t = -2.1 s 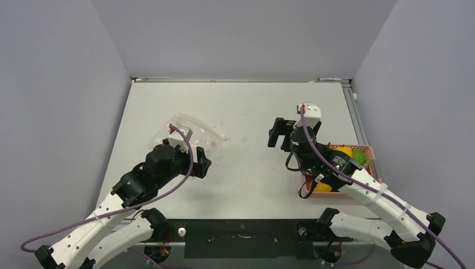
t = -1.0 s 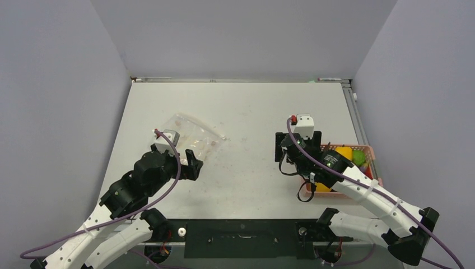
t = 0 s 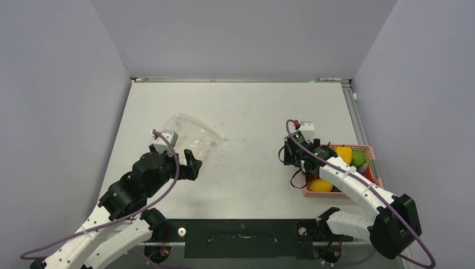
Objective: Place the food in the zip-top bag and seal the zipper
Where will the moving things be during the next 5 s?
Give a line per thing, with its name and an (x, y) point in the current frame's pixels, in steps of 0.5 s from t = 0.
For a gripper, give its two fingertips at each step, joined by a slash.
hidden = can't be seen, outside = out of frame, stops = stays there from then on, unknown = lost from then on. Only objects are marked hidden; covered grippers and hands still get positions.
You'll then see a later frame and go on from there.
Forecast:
pink plastic basket: (341, 170) (341, 170) (335, 169) (322, 164) (300, 153) (277, 151) (272, 151) stops
bunch of red fruit: (318, 171) (317, 171) (313, 170) (302, 165) (283, 152) (267, 155) (264, 157) (263, 159) stops
yellow bell pepper: (344, 155) (343, 154) (338, 153) (322, 148) (292, 139) (268, 138) stops
yellow lemon: (321, 185) (320, 185) (316, 184) (311, 183) hidden hidden (278, 169) hidden (279, 175) stops
round green vegetable: (358, 158) (358, 158) (353, 156) (335, 148) (302, 133) (272, 129) (266, 129) (266, 129) hidden (266, 129) (266, 129)
purple eggplant: (352, 177) (351, 177) (346, 175) (333, 166) (310, 149) (287, 146) (282, 145) stops
red watermelon slice: (369, 175) (368, 175) (363, 173) (349, 164) (322, 148) (297, 137) (291, 135) stops
robot's right gripper: (292, 159)/(309, 159) (294, 159)/(304, 159) (296, 157)/(300, 157) (280, 160)/(284, 159) (262, 164)/(265, 162) (249, 174)/(251, 170) (251, 178)/(256, 167) (250, 168)/(263, 152) (254, 152)/(276, 143) (235, 154)/(253, 150) (232, 158)/(246, 157)

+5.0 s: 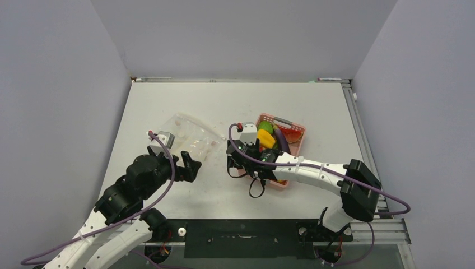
pink plastic basket: (272, 151) (272, 151) (273, 149) (277, 143) stops
bunch of red fruit: (261, 161) (261, 161) (266, 158) (274, 150) stops
yellow lemon: (279, 175) (279, 175) (284, 171) (293, 153) (295, 152) (295, 152) hidden hidden hidden hidden hidden
purple eggplant: (282, 143) (282, 143) (282, 139) (281, 132) stops
red watermelon slice: (291, 135) (291, 135) (290, 132) (284, 120) stops
robot's right gripper: (231, 158)/(246, 156) (236, 156)/(246, 156) (243, 153)/(246, 154) (254, 154)/(257, 153) (256, 154)/(263, 153) (235, 144)/(249, 142) (215, 148)/(235, 146) (204, 147)/(223, 150) (198, 144)/(214, 149) (202, 144)/(213, 149) (207, 145)/(208, 145)

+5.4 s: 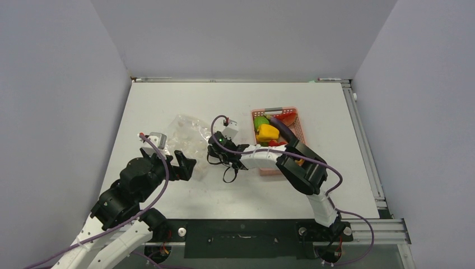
clear zip-top bag: (190, 145) (200, 147) (213, 144) (223, 141) (234, 149) (236, 169) (233, 187) (231, 200) stops
robot's left gripper: (172, 156)/(195, 159) (171, 156)/(194, 159) (172, 156)/(195, 159) (174, 156)/(196, 161) (172, 144)/(195, 152) (176, 141)/(199, 152) (184, 154)/(202, 169) (195, 169)/(208, 188) (201, 177)/(208, 192) (204, 181)/(207, 188) (209, 186)/(209, 188)
robot's right gripper: (210, 147)/(211, 147) (213, 139)/(214, 139) (220, 134)/(222, 134) (235, 134)/(237, 133) (249, 139)/(251, 138) (249, 158)/(250, 156) (247, 177)/(247, 174) (247, 182)/(247, 180) stops

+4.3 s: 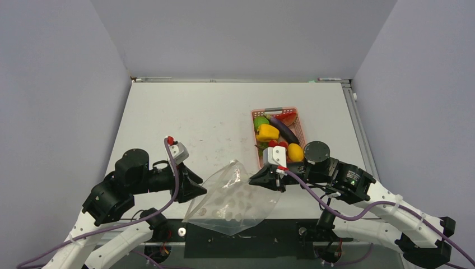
clear zip-top bag: (232, 201) (232, 201) (226, 192) (214, 168) (200, 153) (192, 145) (189, 141) (191, 143) (192, 146) (196, 147) (205, 147)
robot's left gripper: (203, 181)/(207, 189) (208, 186)/(209, 187) (208, 183)/(208, 184) (195, 161)/(196, 162) (189, 150)/(190, 150) (181, 144)/(182, 144) (178, 143)/(179, 143) (178, 143)/(179, 143) (177, 143)/(178, 143) (178, 146)/(179, 146) (175, 143)/(177, 143)
robot's right gripper: (249, 182)/(249, 179) (249, 182)/(249, 179) (249, 180)/(252, 163) (248, 164)/(262, 142) (236, 151)/(253, 140) (208, 156)/(227, 146) (196, 148)/(215, 142) (184, 144)/(203, 138) (195, 144)/(202, 142) (214, 144)/(216, 144) (239, 140)/(241, 140)

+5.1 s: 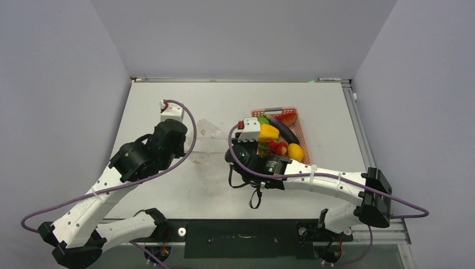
robot's left gripper: (176, 142)/(178, 142) (178, 139)/(179, 139) (187, 142)/(188, 142) (194, 144)/(196, 144) stops
robot's right gripper: (239, 141)/(241, 141) (234, 142)/(236, 142) (236, 142)/(239, 141) (231, 142)/(239, 141) (240, 130)/(252, 128) (259, 133)/(275, 130) (262, 142)/(279, 136) (261, 149)/(274, 138) (261, 153)/(267, 142) (261, 155)/(266, 144) (263, 150)/(265, 146)

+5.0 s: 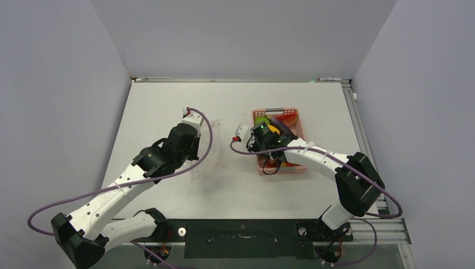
bunch of red fruit: (275, 155) (273, 151) (270, 148) (251, 146) (235, 147) (219, 147) (211, 151) (209, 160) (209, 159) (210, 154) (211, 151)
yellow bell pepper: (270, 132) hidden hidden (277, 155) hidden hidden hidden (279, 153) stops
robot's right gripper: (264, 149)/(265, 146) (266, 142)/(268, 139) (263, 132)/(265, 129) (247, 132)/(249, 129) (228, 137)/(230, 133) (214, 138)/(216, 135) (212, 137)/(214, 134) (206, 148)/(209, 145) (206, 146)/(209, 143) (206, 138)/(209, 137) (216, 129)/(220, 129)

